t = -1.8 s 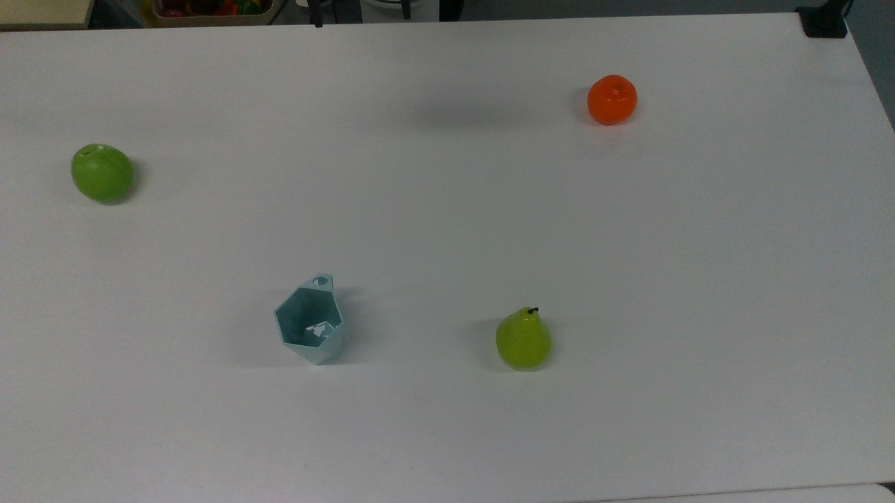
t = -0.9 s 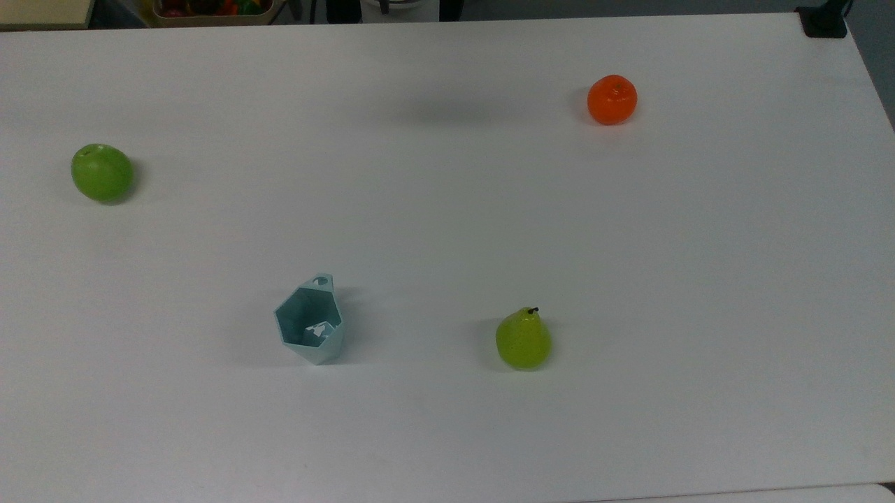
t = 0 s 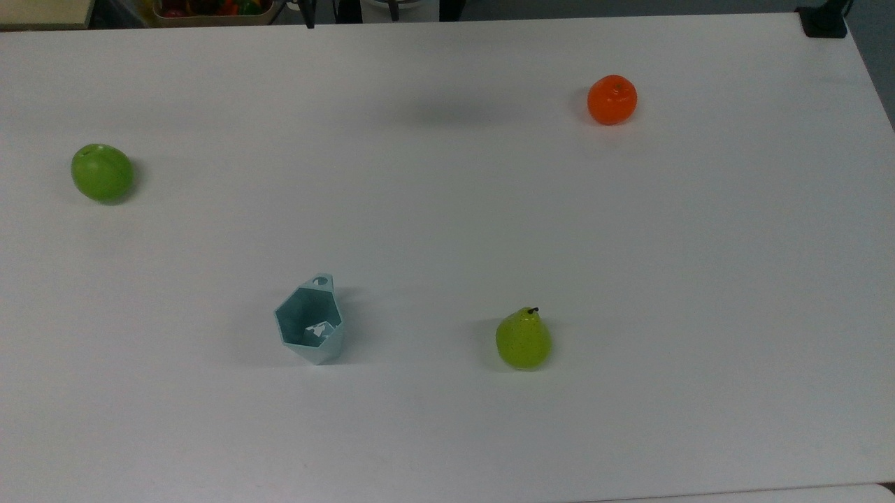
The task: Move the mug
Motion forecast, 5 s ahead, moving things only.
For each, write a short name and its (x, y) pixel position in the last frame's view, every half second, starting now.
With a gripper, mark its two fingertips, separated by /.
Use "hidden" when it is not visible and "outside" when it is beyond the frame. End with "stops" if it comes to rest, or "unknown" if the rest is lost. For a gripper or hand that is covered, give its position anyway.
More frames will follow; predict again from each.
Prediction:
gripper: (317, 25)/(393, 18) (320, 36)/(398, 36) (310, 103)/(384, 120) (291, 183)/(354, 204) (300, 240)/(346, 255) (302, 261)/(346, 275) (304, 274)/(348, 287) (307, 292)/(349, 303) (316, 300)/(335, 305) (316, 301)/(333, 305) (303, 298)/(319, 302)

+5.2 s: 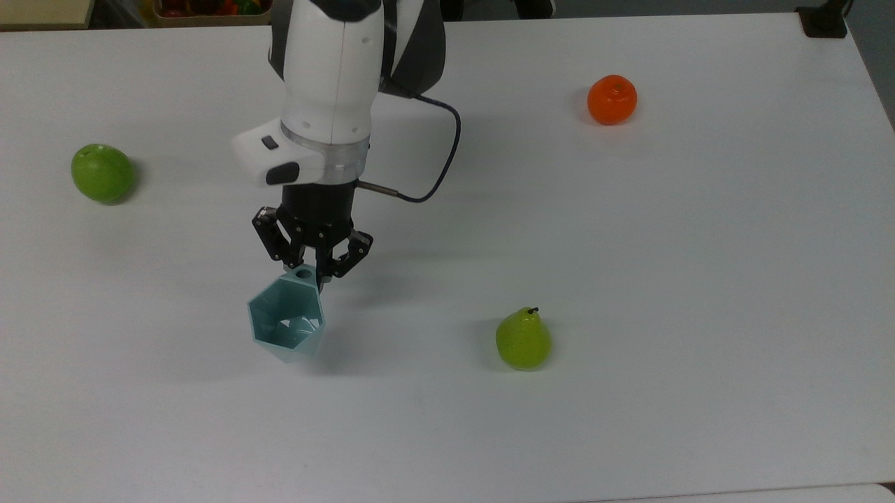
light blue hexagonal mug: (288, 314) (292, 231) (333, 127) (353, 85) (359, 93) (360, 119) (361, 141) (361, 148) stops
gripper: (297, 288)/(314, 293) (302, 207)/(321, 212) (328, 97)/(348, 96) (342, 52)/(359, 50) (341, 71)/(357, 68) (346, 97)/(361, 95) (346, 123)/(361, 121) (347, 125)/(364, 123) (334, 119)/(379, 111) (326, 75)/(390, 69) (321, 5)/(397, 9)

